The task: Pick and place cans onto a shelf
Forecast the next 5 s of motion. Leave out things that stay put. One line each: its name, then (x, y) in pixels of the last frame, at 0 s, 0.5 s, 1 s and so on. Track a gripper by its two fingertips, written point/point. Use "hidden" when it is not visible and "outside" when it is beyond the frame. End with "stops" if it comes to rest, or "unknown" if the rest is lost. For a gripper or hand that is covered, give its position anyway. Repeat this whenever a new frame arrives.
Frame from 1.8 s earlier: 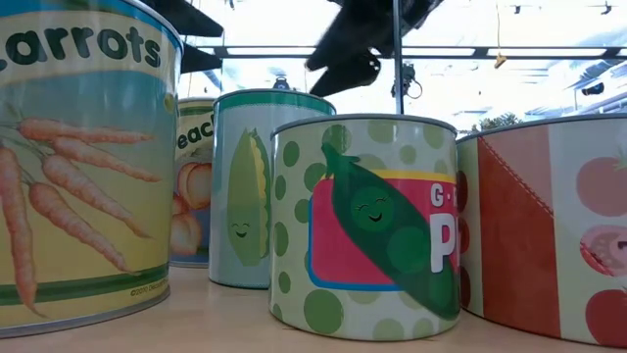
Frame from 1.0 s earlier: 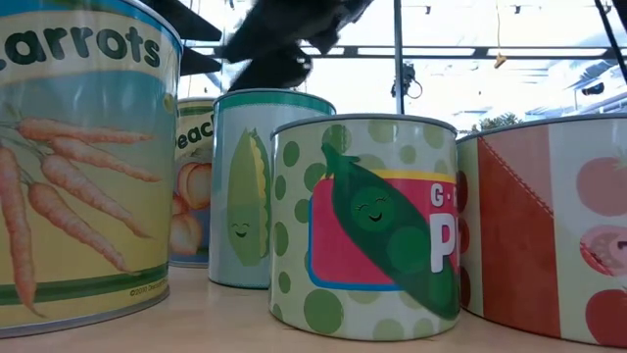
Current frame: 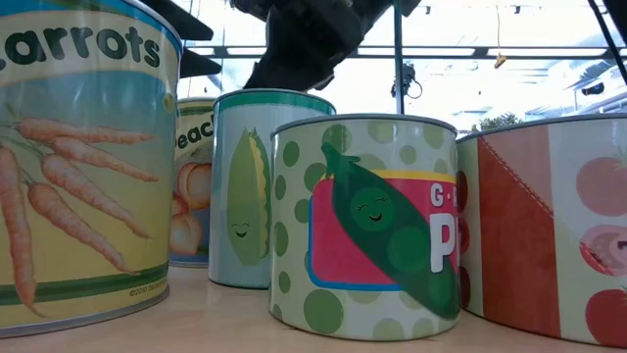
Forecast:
peaches can: (199, 182) (229, 177) (207, 169) (187, 176) (182, 179) (180, 179) (180, 179) (180, 179) (220, 183) (246, 184) hidden
robot's left gripper: (222, 68)/(214, 35) (222, 68)/(214, 35) (222, 68)/(214, 35) (221, 70)/(213, 38) (219, 76)/(207, 45) (163, 120)/(98, 70) (159, 169)/(92, 132) (177, 187)/(106, 146) (213, 187)/(193, 163) (222, 177)/(199, 154) (230, 178)/(219, 156)
robot's right gripper: (231, 119)/(231, 131) (237, 137)/(243, 138) (246, 140)/(245, 140) (230, 114)/(225, 118) (217, 82)/(214, 93) (280, 96)/(277, 97) (299, 137)/(299, 129) (300, 129)/(300, 124) (297, 127)/(296, 128) (319, 151)/(309, 155) (312, 155)/(299, 165)

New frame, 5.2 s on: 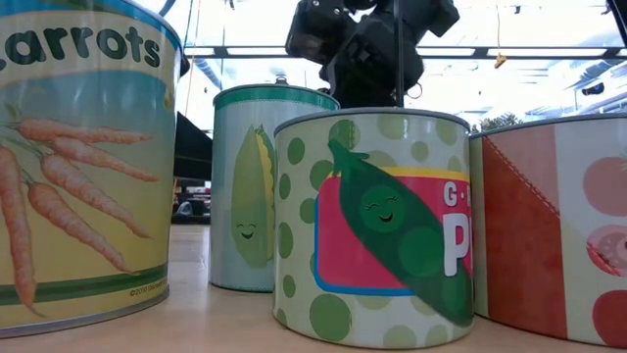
robot's left gripper: (231, 177)/(219, 156) (227, 181)/(200, 158) (234, 185)/(216, 169) (238, 177)/(233, 164) (241, 178)/(243, 169) (238, 184)/(231, 177) (245, 173)/(242, 161) (244, 176)/(240, 165) (238, 184)/(233, 177) (233, 193)/(230, 184) (233, 192)/(231, 183)
robot's right gripper: (303, 156)/(293, 164) (318, 165)/(310, 163) (304, 138)/(292, 151) (296, 165)/(289, 166) (314, 185)/(309, 176) (298, 170)/(295, 172) (275, 176)/(274, 179) (257, 161)/(259, 165) (287, 137)/(285, 145) (335, 101)/(333, 108) (368, 137)/(370, 140)

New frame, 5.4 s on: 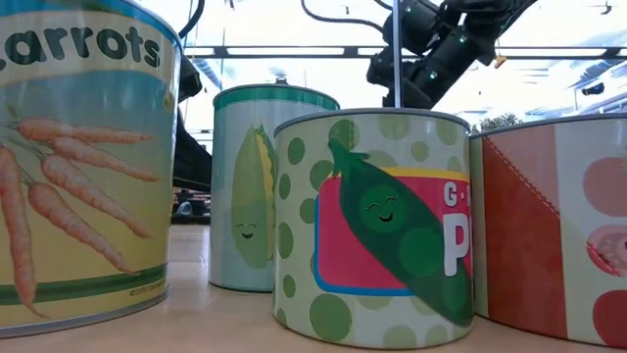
robot's left gripper: (233, 192)/(231, 183) (232, 193)/(230, 185) (247, 161)/(269, 154) (253, 169)/(272, 158) (253, 170)/(271, 159) (259, 168)/(276, 153) (315, 91)/(338, 83) (316, 101)/(339, 103) (312, 129)/(334, 120) (312, 131)/(333, 123) (312, 132)/(332, 125)
robot's right gripper: (367, 155)/(370, 157) (368, 149)/(373, 150) (373, 147)/(381, 142) (374, 148)/(384, 141) (378, 130)/(386, 126) (428, 119)/(429, 112) (467, 125)/(471, 119) (476, 161)/(487, 150) (489, 164)/(506, 146) (459, 161)/(474, 144) (464, 165)/(477, 147)

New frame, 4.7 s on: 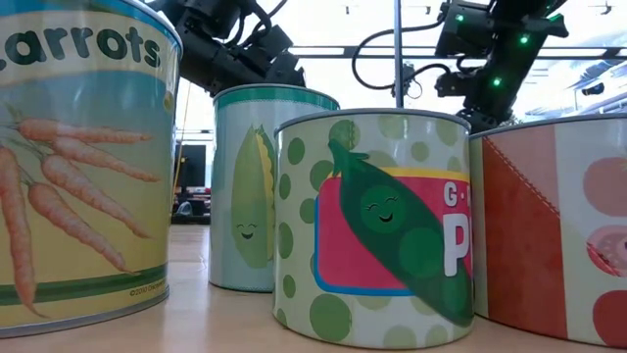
robot's left gripper: (312, 131)/(333, 123) (312, 132)/(332, 124) (311, 134)/(331, 127) (311, 134)/(331, 127) (311, 135)/(331, 127) (301, 132)/(328, 129) (316, 157)/(346, 155) (326, 164)/(357, 165) (339, 169)/(366, 168) (347, 145)/(365, 139) (301, 128)/(302, 106)
robot's right gripper: (458, 163)/(472, 146) (449, 160)/(463, 144) (459, 168)/(470, 156) (446, 155)/(457, 140) (446, 157)/(458, 144) (431, 141)/(446, 131) (411, 138)/(425, 131) (416, 137)/(432, 131) (413, 132)/(427, 132) (393, 87)/(402, 102) (410, 64)/(413, 80)

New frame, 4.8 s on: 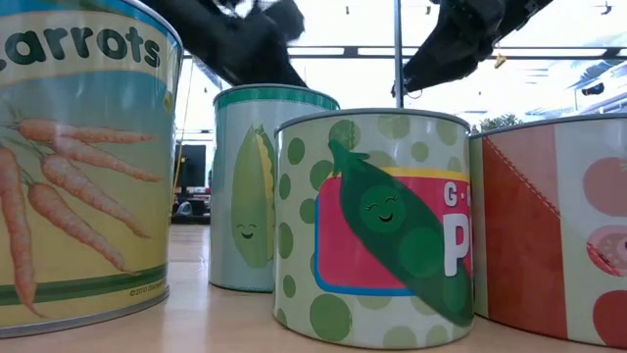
oranges can: hidden hidden hidden hidden hidden hidden hidden hidden (14, 159) (12, 157) (186, 134)
carrots can: (71, 163) (71, 163) (71, 163) (71, 163) (71, 163) (71, 163) (81, 163) (107, 164) (134, 165) (139, 165) (139, 165)
robot's left gripper: (320, 129)/(323, 115) (273, 136)/(278, 95) (133, 6)/outside outside outside outside outside outside outside outside (183, 143)/(198, 133)
robot's right gripper: (402, 74)/(407, 89) (419, 82)/(418, 89) (412, 98)/(410, 94) (410, 101)/(410, 95) (404, 95)/(401, 91) stops

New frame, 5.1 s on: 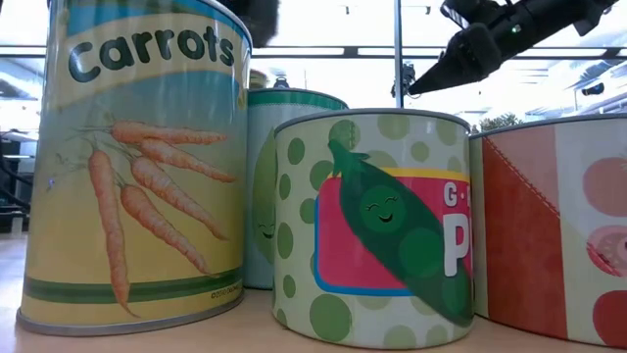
oranges can: (221, 129) (341, 114) (362, 127) (364, 141) hidden hidden hidden hidden hidden hidden hidden
robot's left gripper: (214, 145)/(229, 135) (337, 129)/(360, 111) (362, 145)/(384, 124) (368, 156)/(388, 138) (377, 164)/(393, 153) (385, 164)/(397, 155) (385, 159)/(396, 160) (369, 135)/(378, 155) (369, 128)/(377, 150) (358, 117)/(375, 138) (355, 119)/(369, 141)
robot's right gripper: (408, 92)/(409, 93) (424, 105)/(430, 106) (433, 90)/(439, 97) (432, 89)/(438, 96) (433, 91)/(438, 98) (433, 90)/(438, 97) (433, 91)/(438, 98) (435, 91)/(438, 99) (449, 94)/(446, 107) (442, 138)/(447, 138) (432, 153)/(436, 149)

